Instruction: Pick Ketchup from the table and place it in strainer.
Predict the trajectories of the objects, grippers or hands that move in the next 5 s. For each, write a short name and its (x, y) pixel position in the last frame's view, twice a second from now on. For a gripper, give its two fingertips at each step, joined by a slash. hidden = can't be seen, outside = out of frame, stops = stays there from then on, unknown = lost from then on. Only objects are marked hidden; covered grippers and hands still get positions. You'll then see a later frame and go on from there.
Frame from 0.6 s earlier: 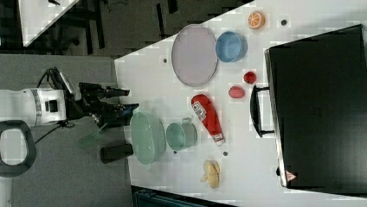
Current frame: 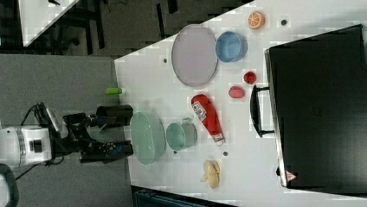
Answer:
red ketchup bottle: (208, 118) (208, 118) (208, 118) (207, 118) (207, 119) (206, 120) (187, 122) (159, 126) (123, 130) (126, 133) (136, 135)
black robot gripper: (116, 120)/(130, 149) (148, 117)/(157, 134) (179, 114)/(185, 120) (195, 110)/(199, 110) (201, 112)/(206, 112) (206, 114)/(213, 114) (188, 116)/(195, 117) (160, 121)/(167, 121) (124, 127)/(132, 127) (123, 129)/(130, 129) (128, 130)/(136, 130)

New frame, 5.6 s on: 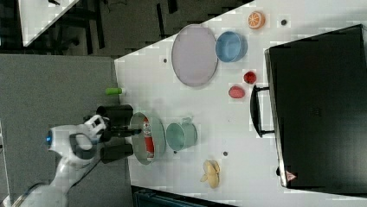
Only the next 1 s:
black robot gripper: (134, 131)/(142, 132) (120, 114)/(131, 124) (107, 98)/(122, 118)

